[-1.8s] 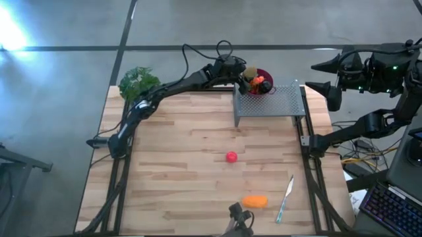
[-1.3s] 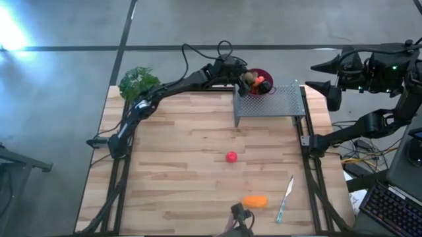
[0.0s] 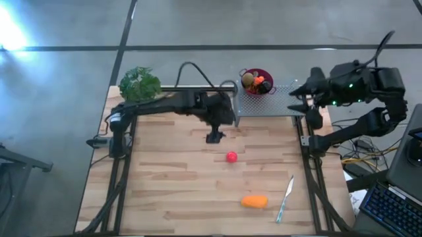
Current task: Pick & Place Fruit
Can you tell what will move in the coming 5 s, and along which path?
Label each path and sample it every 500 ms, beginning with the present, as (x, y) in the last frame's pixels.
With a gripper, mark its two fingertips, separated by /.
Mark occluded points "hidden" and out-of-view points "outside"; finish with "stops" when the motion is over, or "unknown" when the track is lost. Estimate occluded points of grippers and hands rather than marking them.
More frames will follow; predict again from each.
round red fruit: (231, 157) (231, 157) (231, 157) (231, 157) (231, 157) (231, 157) (235, 157) (242, 157) (247, 156) stops
robot's left gripper: (228, 119)/(225, 135) (230, 139)/(227, 153) (234, 146)/(231, 160) (235, 149)/(232, 163) (235, 148)/(233, 162) (235, 149)/(233, 162) (235, 154)/(234, 164) (241, 159)/(239, 168) (253, 154)/(251, 161) (251, 159)/(246, 164) (253, 160)/(246, 166)
robot's right gripper: (288, 107)/(290, 95) (282, 128)/(282, 117) (278, 133)/(278, 122) (278, 134)/(277, 121) (277, 133)/(277, 122) (274, 134)/(273, 125) (271, 129)/(271, 120) (270, 146)/(270, 135) (260, 158)/(264, 142) (252, 168)/(255, 150) (245, 167)/(246, 151)

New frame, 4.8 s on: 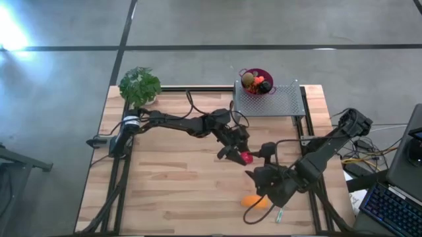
round red fruit: (247, 158) (247, 159) (247, 159) (246, 160) (248, 151) (254, 124) (260, 98) (262, 79) (259, 72) (261, 73) (264, 75)
robot's left gripper: (252, 159)/(246, 165) (252, 161)/(246, 166) (253, 160)/(246, 166) (253, 160)/(244, 168) (246, 145)/(237, 151) (241, 133)/(236, 144) stops
robot's right gripper: (246, 170)/(248, 153) (243, 165)/(245, 151) (244, 162)/(245, 153) (244, 162)/(245, 153) (247, 163)/(248, 153) (258, 129)/(261, 120) (263, 94)/(267, 86) (259, 81)/(263, 74) (255, 75)/(260, 69) (258, 77)/(263, 70) (257, 79)/(264, 69)

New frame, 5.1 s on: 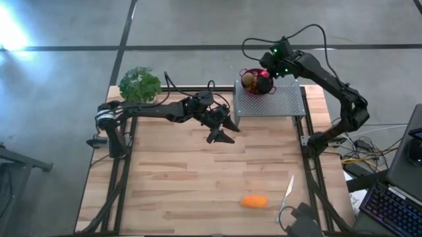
oblong orange fruit: (255, 201) (255, 201) (255, 201) (255, 201) (255, 201) (255, 201) (255, 201) (255, 202) (256, 202) (261, 180) (265, 140)
robot's left gripper: (239, 131)/(235, 142) (239, 131)/(235, 143) (240, 134)/(234, 147) (235, 133)/(231, 146) (232, 131)/(229, 143) stops
robot's right gripper: (257, 80)/(264, 69) (257, 79)/(264, 66) (264, 115)/(267, 101) (267, 169)/(267, 154) (261, 191)/(262, 175) (260, 206)/(261, 192) (258, 211)/(259, 193) (257, 211)/(256, 197) (258, 209)/(257, 199) (264, 191)/(264, 180) (261, 147)/(266, 137)

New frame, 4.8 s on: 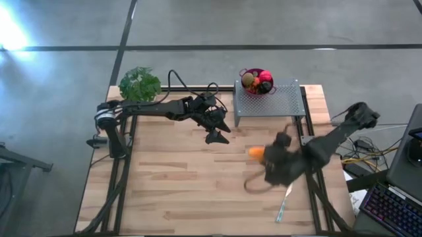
oblong orange fruit: (262, 156) (271, 109) (266, 97) (262, 85) (260, 78) (263, 78) stops
robot's left gripper: (230, 132)/(229, 143) (230, 132)/(229, 143) (230, 132)/(229, 143) (231, 132)/(229, 142) (231, 131)/(230, 142) (231, 131)/(230, 142) (231, 131)/(230, 142) (232, 131)/(230, 142) (232, 131)/(230, 142) (232, 129)/(230, 141) (205, 109)/(206, 125)
robot's right gripper: (261, 164)/(264, 153) (265, 119)/(272, 112) (262, 94)/(269, 91) (255, 83)/(263, 81) (252, 83)/(261, 82) (256, 83)/(266, 83) (258, 82)/(267, 81) (258, 80)/(270, 78) (262, 73)/(274, 70) (267, 99)/(275, 93) (273, 132)/(282, 127)

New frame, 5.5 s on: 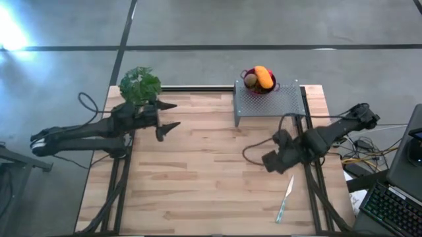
knife with light blue handle: (286, 199) (286, 199) (286, 199) (286, 199) (286, 199) (284, 198) (279, 192) (273, 187) (277, 164) (292, 134) (294, 120)
robot's left gripper: (178, 105)/(181, 121) (173, 114)/(176, 130) (172, 121)/(176, 137) (170, 124)/(174, 140) stops
robot's right gripper: (272, 157)/(280, 153) (274, 181)/(285, 177) (275, 202)/(286, 200) (274, 211)/(287, 209) (273, 214)/(284, 212) (274, 214)/(283, 212) (278, 214)/(279, 213) (274, 214)/(275, 213) (281, 183)/(282, 183) (290, 147)/(291, 147) (294, 132)/(295, 132)

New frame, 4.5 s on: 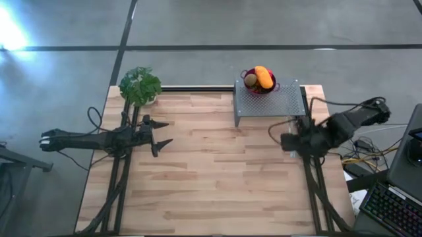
knife with light blue handle: (292, 134) (294, 120) (289, 105) (288, 96) (286, 93) stops
robot's right gripper: (290, 147)/(291, 147) (294, 132)/(295, 132) (287, 116)/(288, 116) (287, 107)/(287, 107) (284, 104)/(288, 104) (288, 95)/(295, 94) (257, 100)/(257, 100) (249, 112)/(250, 108) (266, 125)/(267, 119) (266, 133)/(267, 126) (265, 135)/(266, 126)

